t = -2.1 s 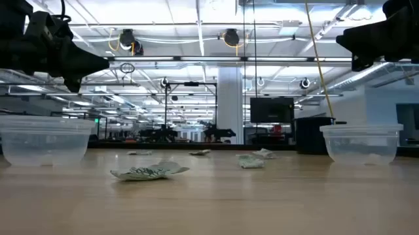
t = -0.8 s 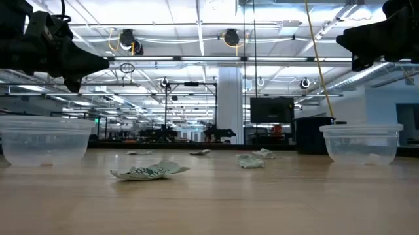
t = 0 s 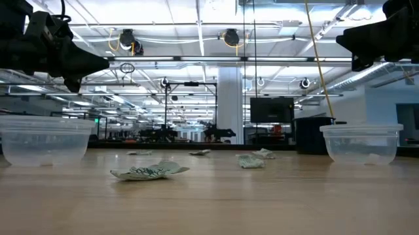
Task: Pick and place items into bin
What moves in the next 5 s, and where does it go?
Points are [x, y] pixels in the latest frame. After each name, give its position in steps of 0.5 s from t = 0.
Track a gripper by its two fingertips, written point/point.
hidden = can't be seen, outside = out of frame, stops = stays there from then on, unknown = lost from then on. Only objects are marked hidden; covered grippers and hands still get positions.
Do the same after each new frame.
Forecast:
crumpled pale paper scrap: [264, 153] [264, 153] [264, 153] [264, 153] [264, 153] [264, 153] [264, 154] [265, 155] [267, 153] [268, 138] [339, 115]
robot's left gripper: [109, 65]/[108, 63] [109, 65]/[108, 63] [109, 65]/[108, 63] [111, 51]/[110, 49] [110, 43]/[110, 42] [114, 48]/[114, 47] [143, 46]/[144, 45] [149, 55]/[150, 55] [149, 56]/[150, 56] stops
robot's right gripper: [346, 37]/[340, 41] [346, 37]/[340, 41] [346, 37]/[340, 41] [346, 37]/[340, 41] [338, 30]/[334, 33] [315, 36]/[315, 37] [270, 90]/[270, 90] [269, 140]/[270, 138] [273, 153]/[273, 151] [271, 137]/[271, 137] [349, 101]/[349, 101]

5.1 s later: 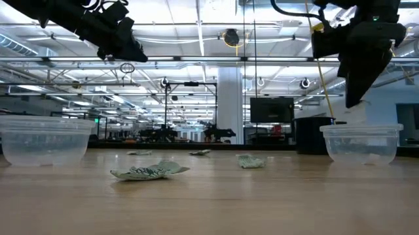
crumpled pale paper scrap: [357, 110] [357, 134] [359, 153] [360, 156] stops
flat paper scrap: [139, 153] [139, 153] [139, 153] [139, 153] [132, 144] [114, 121] [95, 99] [74, 113] [51, 136] [45, 155] [45, 155]
robot's left gripper: [147, 60]/[148, 60] [147, 60]/[148, 60] [138, 88]/[139, 87] [147, 126]/[150, 125] [143, 155]/[146, 157] [143, 150]/[143, 150] [110, 96]/[110, 96] [57, 141]/[57, 141] [59, 136]/[56, 134] [112, 68]/[111, 68] [137, 42]/[139, 42]
robot's right gripper: [350, 102]/[350, 102] [356, 127]/[355, 127] [329, 89]/[327, 91] [289, 65]/[288, 67] [285, 70]/[285, 70] [285, 69]/[285, 70] [285, 69]/[285, 70] [283, 67]/[283, 68] [272, 66]/[274, 67] [236, 114]/[239, 114] [214, 137]/[218, 137]

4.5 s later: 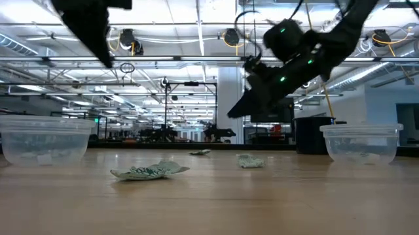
curled paper scrap: [200, 152] [200, 152] [202, 150] [230, 107] [320, 109] [359, 136] [365, 151] stops
crumpled greenish paper scrap: [251, 161] [251, 161] [251, 161] [251, 161] [251, 161] [251, 161] [251, 161] [251, 161] [251, 161] [246, 159] [202, 123]
robot's left gripper: [112, 68]/[111, 68] [137, 42]/[139, 42] [137, 43]/[139, 43] [137, 43]/[139, 43] [138, 43]/[141, 42] [139, 43]/[141, 42] [142, 46]/[144, 46] [194, 67]/[194, 64] [242, 135]/[242, 133] [242, 162]/[242, 163] [208, 122]/[208, 122]
robot's right gripper: [236, 114]/[239, 114] [214, 137]/[218, 137] [219, 146]/[220, 146] [235, 105]/[235, 105] [333, 94]/[333, 94] [364, 126]/[364, 126] [364, 134]/[360, 133] [346, 91]/[342, 93] [314, 51]/[311, 54] stops

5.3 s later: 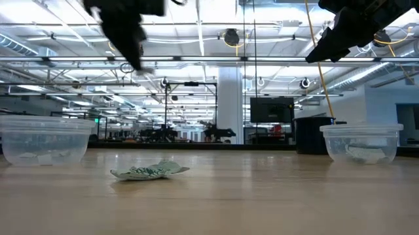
crumpled greenish paper scrap: [143, 70] [52, 125] [54, 140] [55, 153] stops
paper scrap with dark print: [150, 171] [150, 171] [150, 171] [150, 171] [150, 171] [150, 171] [123, 131] [97, 91] [69, 88] [56, 130] [50, 146]
robot's left gripper: [140, 72]/[140, 72] [55, 119]/[55, 119] [64, 128]/[63, 127] [75, 103]/[73, 102] [148, 64]/[147, 62] [178, 120]/[166, 111] [176, 166]/[165, 166] [143, 102]/[143, 101] [72, 107]/[72, 107] [79, 121]/[75, 119] [118, 49]/[113, 43]
robot's right gripper: [314, 55]/[311, 57] [313, 54]/[310, 56] [301, 43]/[299, 45] [294, 52]/[293, 54] [288, 56]/[287, 58] [286, 53]/[284, 55] [286, 53]/[284, 54] [286, 53]/[285, 55] [288, 56]/[286, 57] [289, 57]/[287, 59] [342, 68]/[337, 72]

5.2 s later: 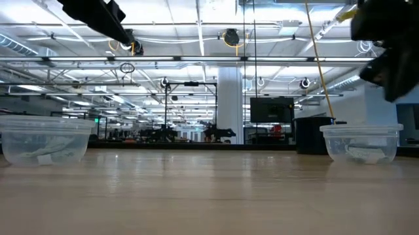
green patterned paper scrap: hidden hidden hidden hidden hidden hidden [379, 109] [359, 128] [359, 145] stops
robot's left gripper: [129, 42]/[124, 38] [137, 48]/[133, 46] [141, 52]/[138, 51] [141, 53]/[138, 52] [141, 53]/[138, 52] [141, 53]/[138, 52] [141, 53]/[139, 52] [141, 53]/[139, 52] [142, 52]/[140, 51] [143, 54]/[137, 47] [20, 93]/outside
robot's right gripper: [400, 91]/[392, 95] outside outside outside outside outside [383, 109]/[383, 109] [364, 120]/[362, 119] [343, 112]/[337, 112] [296, 78]/[292, 78] [282, 57]/[278, 57]

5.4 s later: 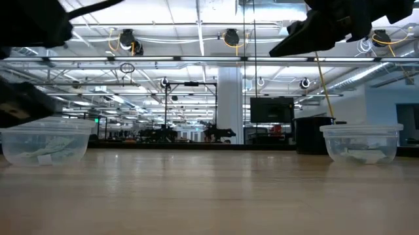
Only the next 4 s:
pale paper scrap: hidden hidden hidden hidden hidden hidden hidden [70, 107] [60, 136]
robot's left gripper: outside outside outside outside outside outside [37, 104]/[36, 104] [64, 115]/[64, 115] [60, 123]/[57, 123]

